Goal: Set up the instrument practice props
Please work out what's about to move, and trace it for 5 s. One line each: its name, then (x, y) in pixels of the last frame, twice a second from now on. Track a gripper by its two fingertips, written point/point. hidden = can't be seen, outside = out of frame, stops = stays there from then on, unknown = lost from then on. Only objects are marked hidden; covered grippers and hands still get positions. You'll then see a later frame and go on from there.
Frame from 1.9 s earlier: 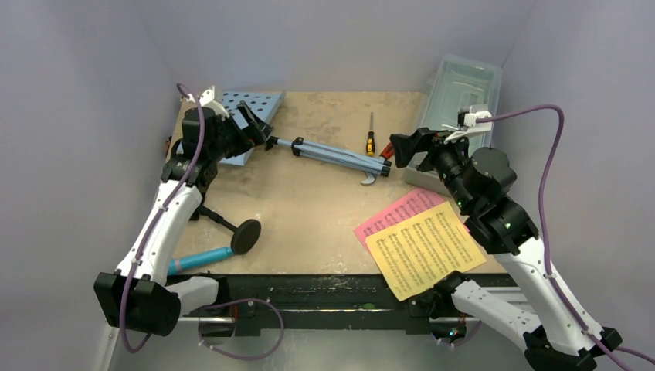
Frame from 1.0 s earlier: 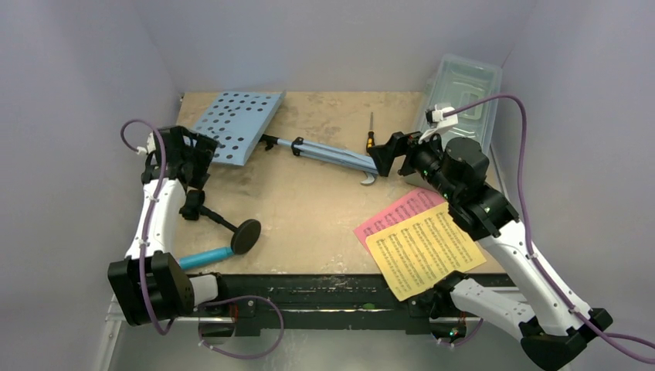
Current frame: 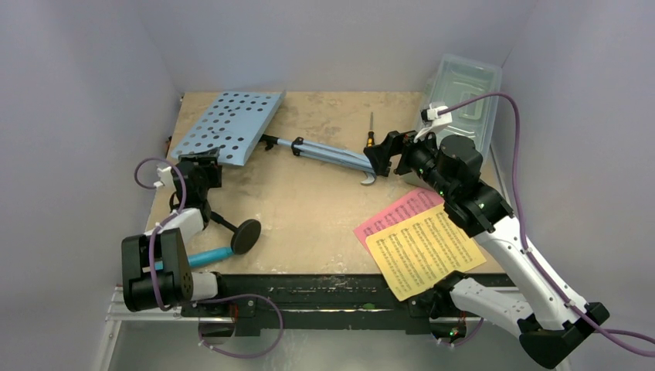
light blue music stand: (266, 137) (264, 138) (262, 138) (254, 124) (252, 92) (285, 76) (292, 79) (294, 77) (299, 81) (305, 92) (315, 91)
robot's left gripper: (219, 166)/(217, 150) (227, 154)/(226, 151) (225, 149)/(225, 148) (219, 137)/(219, 136) (222, 101)/(222, 100) (239, 97)/(239, 98) (246, 106)/(246, 106) (248, 101)/(248, 101) (251, 103)/(251, 104) (248, 106)/(262, 124) (206, 99)/(236, 119)
robot's right gripper: (366, 147)/(396, 140) (366, 147)/(396, 140) (366, 147)/(396, 140) (364, 148)/(393, 141) (343, 159)/(369, 147) (329, 159)/(343, 151) (336, 158)/(342, 155) (331, 150)/(344, 145) (325, 141)/(328, 140) (329, 151)/(332, 149) (332, 149)/(335, 147)

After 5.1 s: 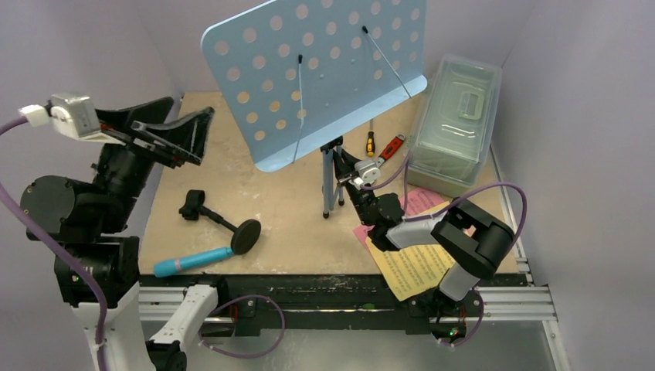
light blue music stand: (317, 89) (317, 89) (311, 93) (308, 96) (311, 98) (329, 96) (344, 91) (311, 95) (300, 99) (290, 95) (292, 96)
robot's left gripper: (172, 96)/(210, 104) (210, 155)/(239, 146) (298, 193)/(313, 195) (314, 187)/(331, 193) (324, 173)/(335, 176) (319, 177)/(323, 178) (304, 179)/(308, 181) (293, 184)/(297, 185) (292, 187)/(296, 188) stops
robot's right gripper: (334, 147)/(337, 146) (334, 147)/(337, 146) (331, 148)/(334, 147) (329, 149)/(332, 148) (330, 150)/(333, 148) (329, 155)/(332, 153) (334, 158)/(337, 156) (321, 161)/(324, 159) (319, 165)/(321, 163) stops

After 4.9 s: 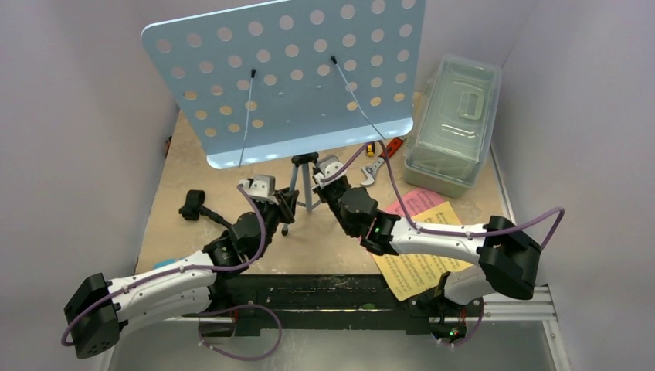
light blue music stand: (291, 95) (295, 95) (285, 88) (266, 80) (283, 87) (299, 94) (252, 71) (250, 72) (261, 77) (274, 79) (286, 80)
robot's left gripper: (289, 188)/(293, 189) (291, 187)/(302, 189) (296, 180)/(306, 181) (288, 163)/(292, 164) (286, 164)/(290, 166) (290, 172)/(296, 174) (272, 168)/(277, 168) (287, 175)/(291, 175) stops
robot's right gripper: (319, 166)/(322, 164) (321, 166)/(324, 164) (318, 163)/(321, 161) (312, 150)/(316, 148) (316, 163)/(319, 161) (314, 183)/(316, 181) (304, 219)/(309, 207) (306, 197)/(311, 184) (316, 187)/(324, 170) (308, 186)/(311, 174) (308, 182)/(308, 181)

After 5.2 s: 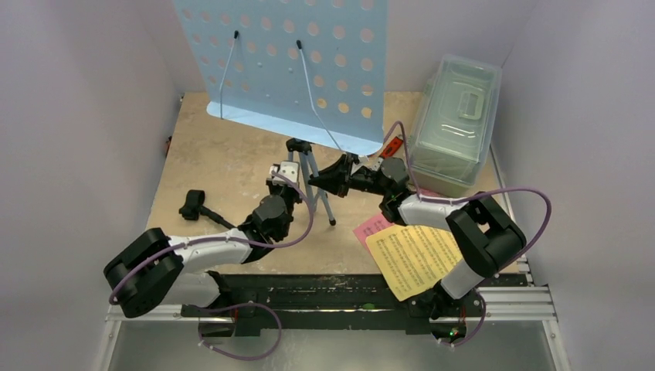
light blue music stand: (290, 80) (311, 76) (316, 84) (303, 83) (290, 86) (289, 88) (294, 85) (297, 84) (294, 83) (290, 82) (289, 85)
robot's left gripper: (287, 167)/(291, 168) (289, 151)/(294, 152) (286, 147)/(292, 149) (274, 150)/(283, 152) (265, 160)/(278, 161) (251, 172)/(277, 164) (293, 173)/(308, 168) (296, 170)/(311, 166) (314, 170)/(318, 169) stops
robot's right gripper: (310, 180)/(311, 178) (318, 173)/(319, 171) (323, 178)/(324, 176) (315, 183)/(316, 181) (306, 186)/(307, 185) (307, 189)/(308, 188) (306, 188)/(308, 186) (306, 187)/(307, 186) (304, 188)/(306, 187) (325, 203)/(340, 194) (327, 158)/(341, 145)

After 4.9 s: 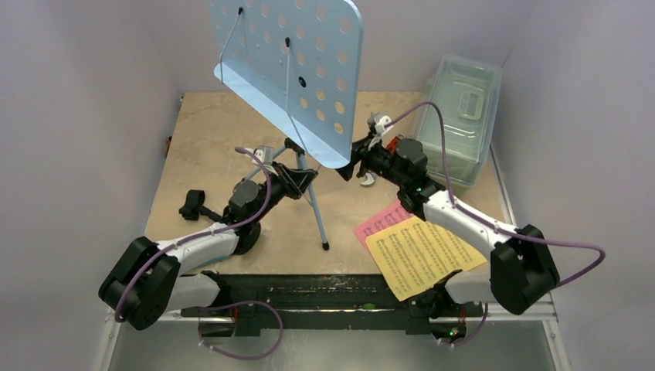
robot's right gripper: (328, 161)/(342, 148) (313, 153)/(322, 139) (308, 148)/(313, 142) (309, 147)/(309, 147) (317, 143)/(315, 154) (325, 154)/(337, 143) (322, 166)/(329, 145) (312, 166)/(317, 147) (311, 162)/(316, 146) (311, 150)/(312, 149) (310, 146)/(311, 146)

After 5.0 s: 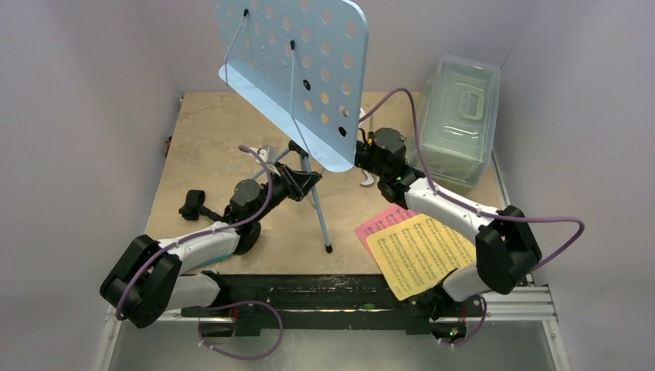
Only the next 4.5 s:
robot's right gripper: (310, 146)/(311, 145) (307, 144)/(310, 145) (303, 142)/(317, 140) (323, 152)/(343, 131) (319, 163)/(329, 139) (313, 158)/(316, 138) (308, 158)/(308, 144) (306, 149)/(307, 142) (304, 151)/(305, 143) (312, 169)/(317, 144)

